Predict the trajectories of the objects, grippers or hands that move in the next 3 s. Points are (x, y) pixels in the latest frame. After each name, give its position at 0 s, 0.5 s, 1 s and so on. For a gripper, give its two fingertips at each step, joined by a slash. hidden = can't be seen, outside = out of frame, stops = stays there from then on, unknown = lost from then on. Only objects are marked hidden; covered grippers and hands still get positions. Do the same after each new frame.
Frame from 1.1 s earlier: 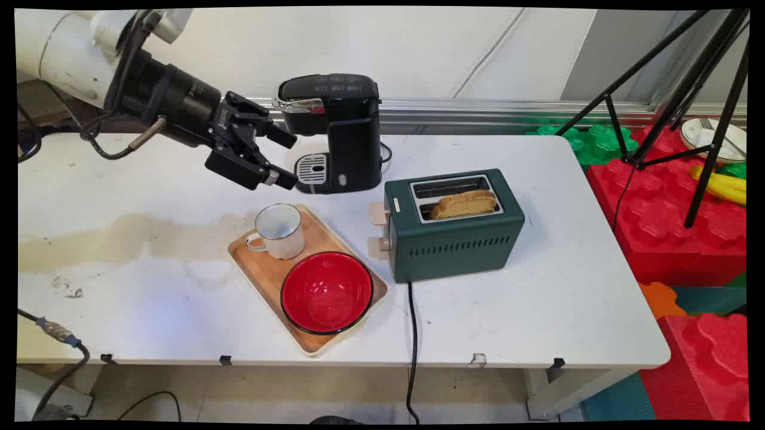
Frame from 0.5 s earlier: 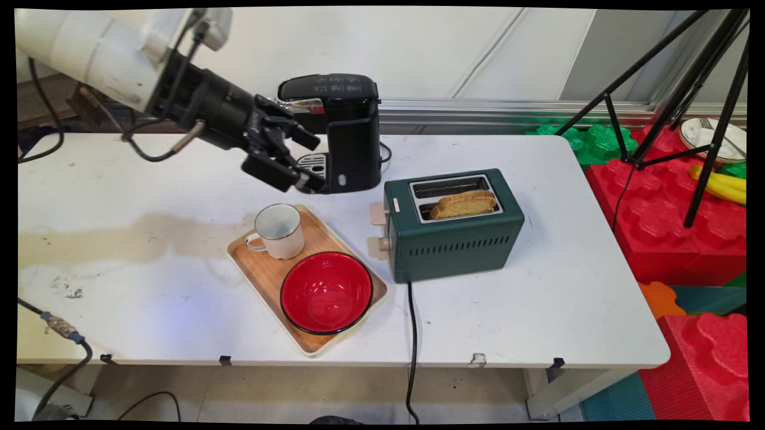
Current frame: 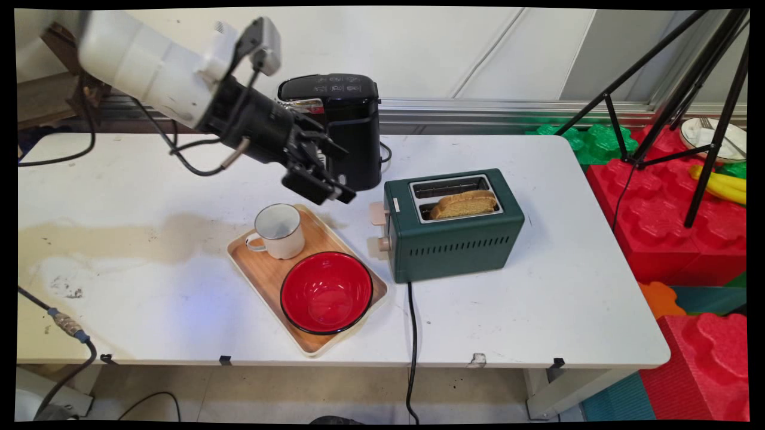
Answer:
black robot gripper: (347, 154)/(353, 197) (366, 165)/(374, 204) (378, 180)/(382, 202) (386, 195)/(385, 200) (388, 203)/(387, 209) (391, 211)/(388, 217) (393, 216)/(390, 222)

